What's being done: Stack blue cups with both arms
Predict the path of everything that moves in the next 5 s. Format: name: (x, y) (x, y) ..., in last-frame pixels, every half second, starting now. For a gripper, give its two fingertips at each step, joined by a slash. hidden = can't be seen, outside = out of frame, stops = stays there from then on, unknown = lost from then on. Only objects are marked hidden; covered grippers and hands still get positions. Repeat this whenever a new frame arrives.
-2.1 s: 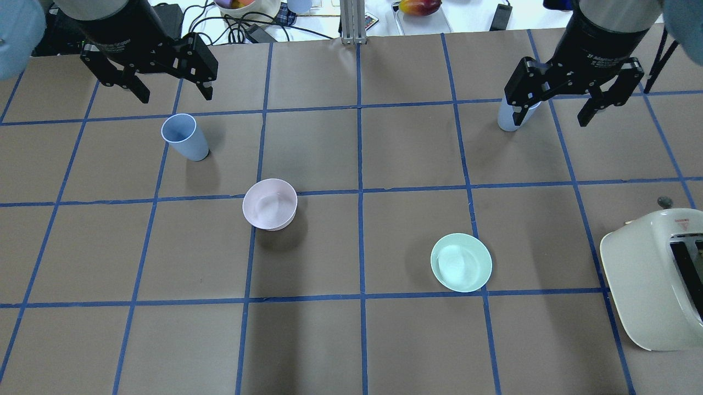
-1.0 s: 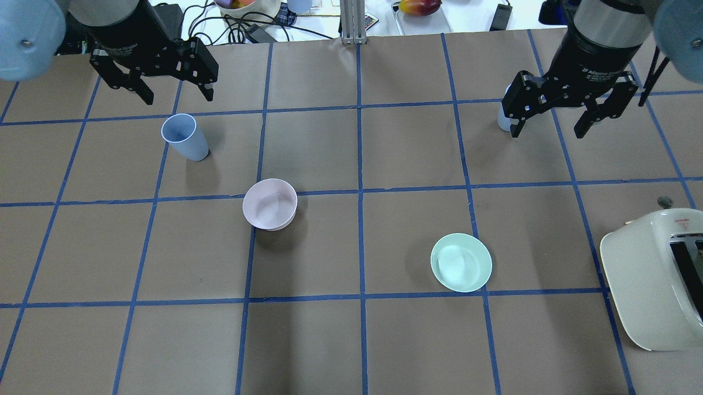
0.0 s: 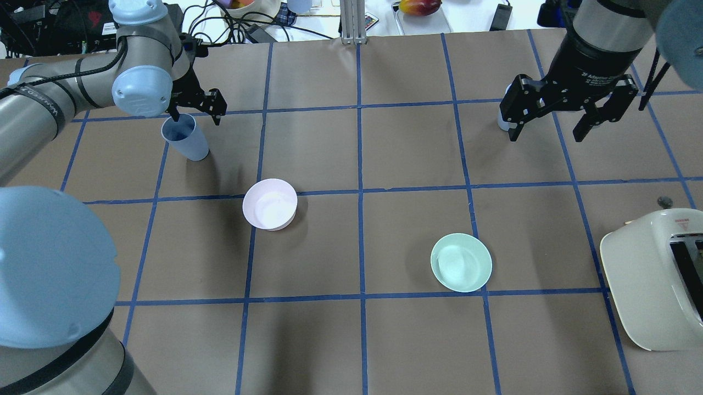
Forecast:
blue cup: (186, 137) (188, 135) (192, 134) (258, 128) (341, 137) (358, 139) stops
blue cup: (518, 106) (518, 106) (518, 106) (518, 106) (518, 106) (518, 106) (518, 106) (519, 106) (521, 101) (504, 98) (437, 99)
robot's left gripper: (179, 119)/(217, 122) (180, 135)/(208, 137) (208, 133)/(210, 133) (274, 123)/(276, 123) (354, 134)/(356, 134) (372, 138)/(375, 138) (348, 129)/(378, 123) (287, 141)/(338, 136) (210, 160)/(266, 162) (158, 137)/(215, 137) (158, 132)/(215, 132)
robot's right gripper: (513, 137)/(572, 138) (506, 129)/(564, 129) (512, 105)/(563, 106) (527, 62)/(572, 65) (524, 74)/(564, 77) (524, 91)/(564, 95) (524, 98)/(561, 102) (536, 104)/(545, 105) (543, 97)/(545, 98) (532, 93)/(534, 94) (458, 97)/(461, 97)

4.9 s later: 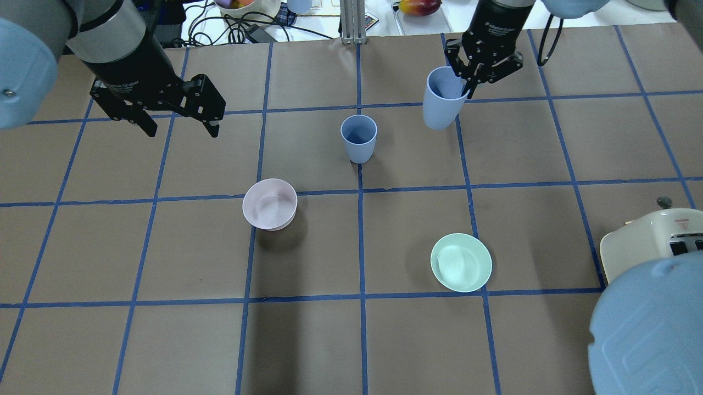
blue cup: (444, 98) (387, 106) (360, 113) (351, 112) (358, 103) (360, 104) (361, 108) (361, 113) (361, 124) stops
robot's right gripper: (467, 95)/(469, 96) (406, 106)/(408, 107) (381, 113)/(384, 114) (370, 114)/(372, 114) (376, 104)/(379, 104) (380, 103)/(382, 103) (379, 110)/(381, 111) (378, 108)/(383, 110) (369, 89)/(407, 101) (414, 74)/(462, 83) (461, 76)/(516, 79)

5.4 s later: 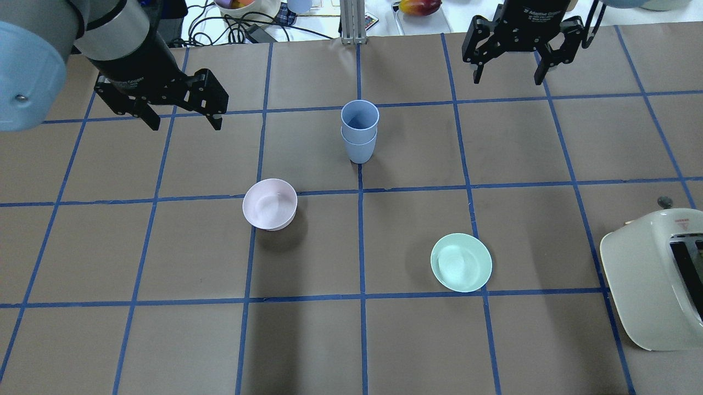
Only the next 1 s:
robot's right gripper: (478, 81)/(534, 83) (489, 99)/(547, 101) (490, 107)/(548, 109)

